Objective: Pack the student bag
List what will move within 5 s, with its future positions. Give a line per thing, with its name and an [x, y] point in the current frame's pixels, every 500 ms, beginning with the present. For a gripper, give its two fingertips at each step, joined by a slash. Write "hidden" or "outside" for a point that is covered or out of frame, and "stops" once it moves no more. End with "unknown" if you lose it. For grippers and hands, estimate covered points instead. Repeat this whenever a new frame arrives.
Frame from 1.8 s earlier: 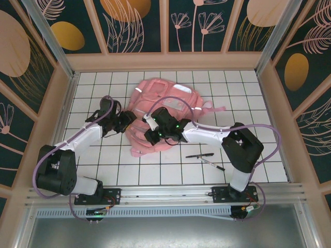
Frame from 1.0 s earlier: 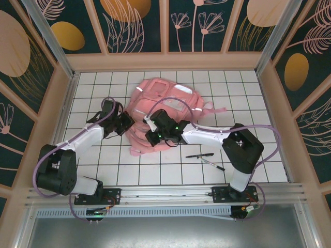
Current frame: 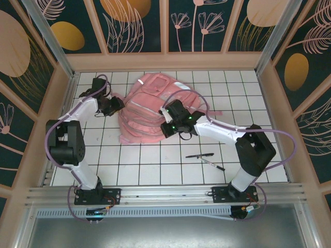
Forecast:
pink backpack: [155, 108] [152, 110] [152, 112] [152, 112] [151, 116] [154, 117] [154, 117] [152, 115] stops
robot's left gripper: [118, 111]/[122, 108] [122, 125]/[127, 120] [129, 127]/[129, 127] [128, 126]/[128, 126] [131, 131]/[135, 130] [154, 121]/[161, 123] [155, 124]/[164, 127] [154, 126]/[164, 129] [155, 126]/[158, 127] [154, 123]/[154, 123] [157, 122]/[157, 122]
robot's right gripper: [163, 130]/[163, 130] [151, 133]/[151, 133] [148, 135]/[148, 135] [170, 128]/[170, 128] [172, 119]/[178, 116] [183, 114]/[193, 112] [183, 121]/[190, 120] [180, 125]/[186, 124] [181, 124]/[187, 122] [177, 127]/[180, 120] [175, 126]/[176, 123]

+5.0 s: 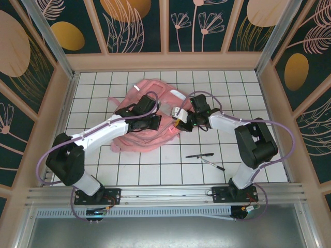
pink backpack: [151, 115] [152, 115] [155, 115] [155, 116] [155, 117] [156, 120] [156, 123] [157, 123] [158, 123] [156, 122] [154, 122]
robot's left gripper: [157, 122]/[157, 122] [156, 124]/[156, 124] [154, 127]/[157, 128] [162, 121]/[171, 123] [162, 121]/[162, 121] [166, 119]/[166, 119] [167, 126]/[169, 126] [165, 129]/[170, 130] [163, 127]/[171, 128] [167, 126]/[169, 126] [164, 119]/[164, 119]
robot's right gripper: [175, 126]/[176, 123] [177, 124]/[177, 124] [182, 121]/[183, 118] [188, 106]/[204, 98] [191, 106]/[204, 103] [173, 133]/[177, 120] [173, 134]/[175, 122] [175, 134]/[178, 123] [181, 129]/[187, 118] [182, 125]/[189, 114] [173, 135]/[176, 123]

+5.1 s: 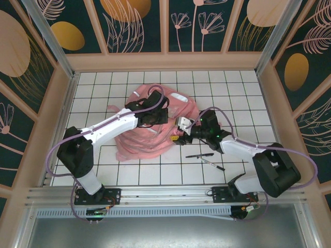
pink backpack: [154, 122] [154, 122] [154, 122] [157, 122] [161, 121] [161, 120] [162, 120] [163, 120] [166, 120] [170, 120] [167, 122]
robot's left gripper: [163, 118]/[163, 118] [164, 119]/[164, 119] [164, 119]/[164, 119] [169, 119]/[169, 119] [166, 110]/[171, 109] [150, 127]/[157, 128] [149, 132]/[154, 141] [149, 133]/[151, 139] [154, 132]/[155, 135] [154, 131]/[154, 131] [136, 123]/[136, 123]
robot's right gripper: [170, 137]/[173, 125] [164, 137]/[166, 128] [161, 137]/[161, 137] [150, 145]/[151, 142] [162, 149]/[162, 141] [167, 139]/[167, 130] [164, 132]/[164, 131] [163, 131]/[163, 131] [165, 131]/[165, 131] [166, 131]/[166, 130] [163, 135]/[164, 131]

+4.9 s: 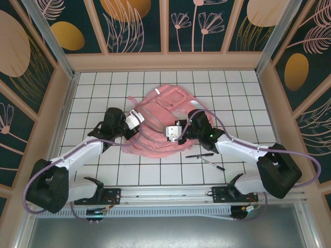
pink backpack: [168, 122] [166, 124] [163, 125] [160, 127] [160, 130] [160, 132] [160, 134] [160, 134] [155, 131] [155, 128] [160, 125]
robot's left gripper: [138, 123]/[138, 123] [137, 123]/[137, 123] [130, 125]/[130, 125] [126, 126]/[126, 126] [127, 129]/[127, 129] [131, 130]/[132, 132] [131, 123]/[136, 139] [142, 132]/[142, 133] [135, 119]/[135, 119] [140, 120]/[140, 120] [147, 122]/[147, 122]
robot's right gripper: [164, 131]/[164, 131] [146, 138]/[150, 124] [148, 131]/[148, 130] [153, 141]/[152, 132] [147, 136]/[147, 135] [154, 140]/[154, 139] [155, 137]/[155, 137] [153, 138]/[152, 129] [171, 114]/[188, 106] [203, 141]/[214, 151] [205, 148]/[212, 157]

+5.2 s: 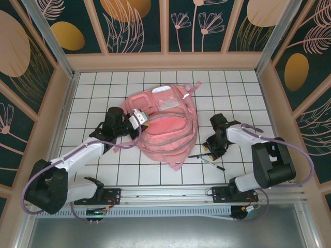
pink backpack: [162, 123] [162, 123] [162, 121] [162, 121] [162, 121] [162, 121] [162, 121] [163, 121] [165, 120] stops
black pen: [202, 155] [201, 152] [195, 138] [205, 126] [215, 114] [219, 108] [217, 110] [201, 112] [177, 116] [165, 113] hidden
white pen with black cap: [212, 164] [212, 170] stops
robot's left gripper: [147, 122]/[147, 122] [148, 121]/[148, 121] [148, 117]/[148, 117] [149, 118]/[149, 118] [147, 119]/[147, 119] [146, 120]/[146, 120] [146, 119]/[146, 119] [146, 119]/[146, 119] [150, 117]/[150, 117] [152, 115]/[152, 115] [152, 116]/[152, 116]
robot's right gripper: [206, 151]/[211, 157] [207, 149]/[208, 150] [200, 132]/[200, 132] [200, 122]/[202, 124] [222, 106]/[230, 111] [219, 102]/[225, 104] [219, 104]/[220, 104] [201, 111]/[201, 111] [170, 121]/[170, 121] [169, 107]/[173, 117] [199, 127]/[204, 139]

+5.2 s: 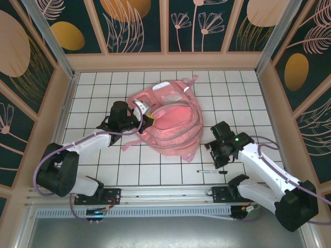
white pen with black cap: [212, 172] [212, 172] [212, 172] [195, 147] [178, 122] [174, 118] [169, 113] hidden hidden hidden hidden
robot's left gripper: [155, 118]/[155, 118] [156, 120]/[156, 120] [155, 120]/[155, 120] [155, 118]/[155, 118] [155, 117]/[155, 117] [155, 116]/[155, 116] [155, 119]/[155, 120] [153, 117]/[154, 128] [154, 114]/[154, 126] [159, 117]/[157, 130] [159, 120]/[156, 132]
robot's right gripper: [208, 151]/[213, 163] [209, 164]/[214, 174] [211, 171]/[211, 171] [197, 132]/[197, 132] [179, 121]/[179, 121] [170, 110]/[174, 120] [189, 120]/[196, 127] [195, 119]/[197, 120] stops

